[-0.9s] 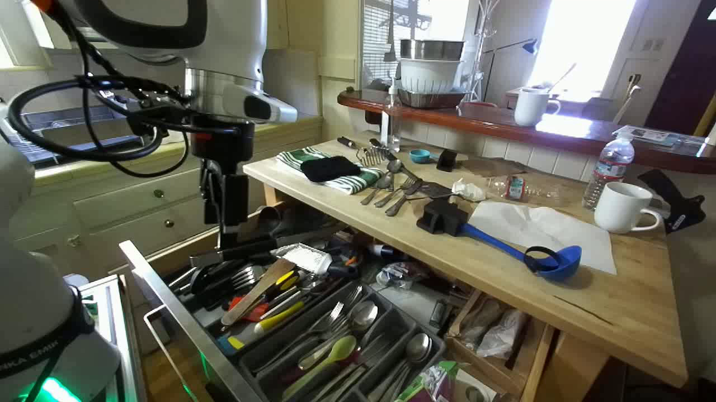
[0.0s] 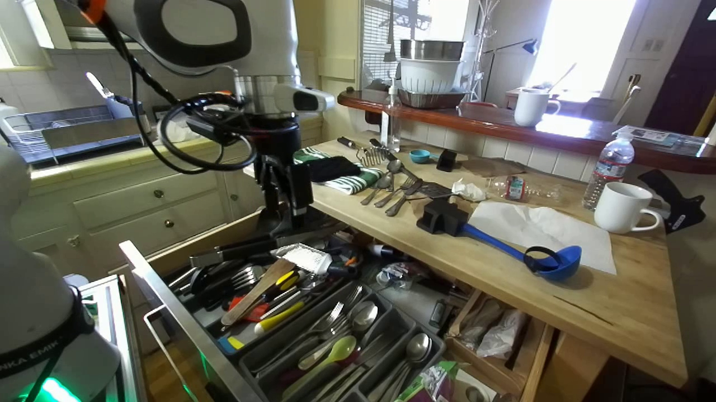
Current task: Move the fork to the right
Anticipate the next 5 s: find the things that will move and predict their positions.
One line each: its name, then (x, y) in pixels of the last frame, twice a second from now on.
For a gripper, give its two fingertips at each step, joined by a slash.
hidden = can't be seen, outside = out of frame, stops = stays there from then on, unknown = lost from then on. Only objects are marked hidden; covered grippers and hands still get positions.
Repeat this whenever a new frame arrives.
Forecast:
gripper: (299, 228)/(275, 212) (350, 208)/(323, 193) (379, 188)/(353, 175) (387, 187)/(362, 177) (391, 187)/(367, 177) (392, 186)/(368, 176) (398, 183)/(374, 174) (400, 187)/(380, 181) (401, 189)/(385, 184) (400, 191)/(390, 188) (398, 191)/(392, 189)

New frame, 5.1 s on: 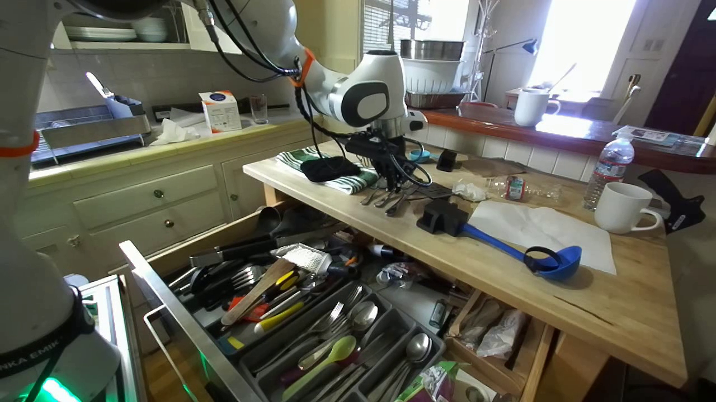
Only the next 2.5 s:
silver fork: (395, 193) (395, 191) (400, 176) (412, 187) (415, 196) (417, 201)
gripper: (398, 192)/(392, 190) (396, 191)/(394, 190) (405, 174)/(403, 173) (416, 188)/(413, 187) (421, 198)/(418, 197) (424, 192)/(409, 189)

